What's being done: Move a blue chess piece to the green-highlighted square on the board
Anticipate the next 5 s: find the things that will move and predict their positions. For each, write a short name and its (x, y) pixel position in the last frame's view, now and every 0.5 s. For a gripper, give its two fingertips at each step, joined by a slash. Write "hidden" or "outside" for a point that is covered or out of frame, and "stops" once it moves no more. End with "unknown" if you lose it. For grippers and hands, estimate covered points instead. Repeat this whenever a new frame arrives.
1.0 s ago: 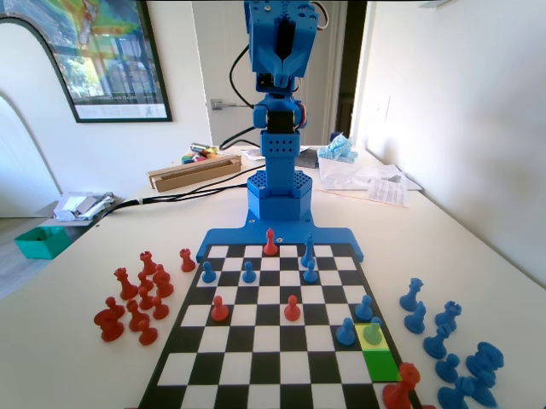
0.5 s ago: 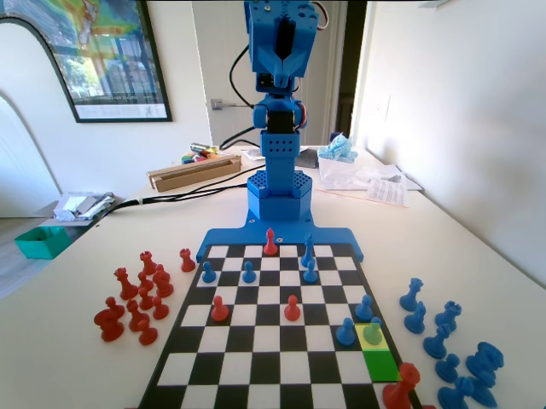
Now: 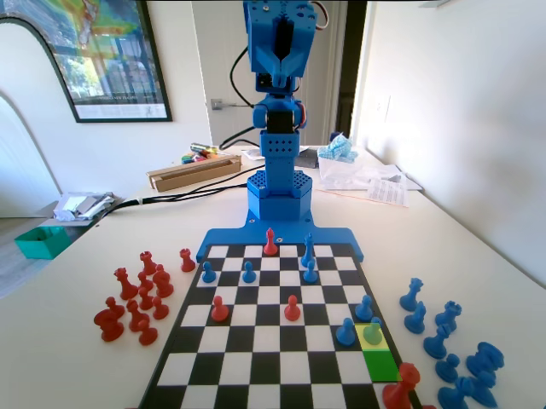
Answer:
gripper: (272, 106)/(272, 106) (281, 87)/(281, 87) (282, 113)/(282, 113) (311, 219)/(311, 219) (366, 293)/(366, 293) (383, 312)/(387, 314) (369, 334)/(394, 342) (363, 338)/(385, 345) (363, 340)/(377, 345) (365, 341)/(378, 345) (366, 342)/(369, 343)

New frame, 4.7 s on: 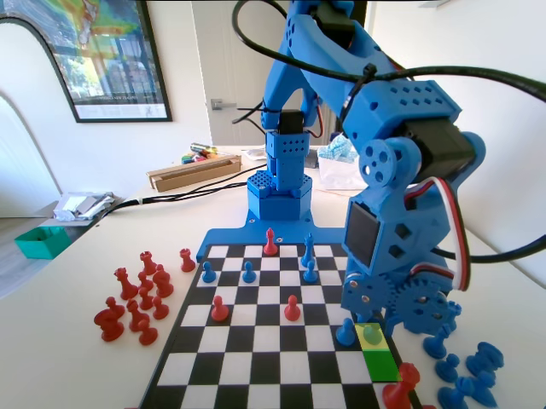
blue pawn: (373, 331) (379, 339) (386, 346) (384, 352) (385, 356) (384, 360) stops
gripper: (362, 340)/(374, 344) (364, 342)/(367, 343) (378, 354)/(382, 355) (371, 363)/(375, 364) (377, 369)/(381, 370) (377, 373)/(383, 375) (375, 370)/(391, 376) (371, 289)/(389, 291) (315, 109)/(318, 109) (287, 63)/(287, 63) (277, 110)/(277, 110)

